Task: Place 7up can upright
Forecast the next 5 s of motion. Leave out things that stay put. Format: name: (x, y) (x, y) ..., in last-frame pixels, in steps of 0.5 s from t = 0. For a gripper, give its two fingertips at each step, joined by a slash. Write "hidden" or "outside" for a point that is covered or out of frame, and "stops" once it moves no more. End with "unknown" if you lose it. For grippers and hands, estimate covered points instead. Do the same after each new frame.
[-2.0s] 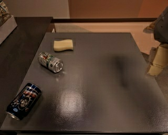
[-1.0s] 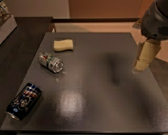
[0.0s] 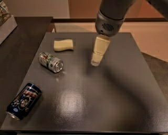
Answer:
robot gripper: (94, 64)/(100, 27) (84, 64)/(92, 28) (73, 64)/(85, 30) (65, 64)/(79, 32) (64, 65)/(78, 33) (54, 68)/(74, 38) (44, 69)/(70, 42) (39, 68)/(68, 43) (35, 68)/(65, 44) (32, 70)/(63, 46) (31, 72)/(61, 49)

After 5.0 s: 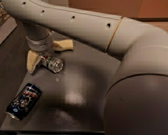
silver 7up can: (51, 62) (51, 62) (51, 61) (52, 58) (53, 55) (54, 52) (55, 50) (60, 48) (66, 48) (70, 50) (72, 53)
robot gripper: (31, 72)/(61, 49) (34, 72)/(60, 51) (38, 69)/(59, 52) (42, 65)/(58, 52) (46, 61)/(57, 51) (46, 57)/(56, 48) (46, 52)/(55, 46) (52, 52)/(59, 44) (59, 51)/(64, 43) (63, 53)/(68, 44) (66, 56)/(70, 46)

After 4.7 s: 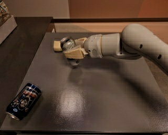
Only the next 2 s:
silver 7up can: (71, 51) (73, 54) (74, 55) stops
robot gripper: (65, 54)/(69, 45) (67, 57)/(71, 47) (68, 59)/(72, 49) (68, 60)/(72, 50) (67, 60)/(71, 50)

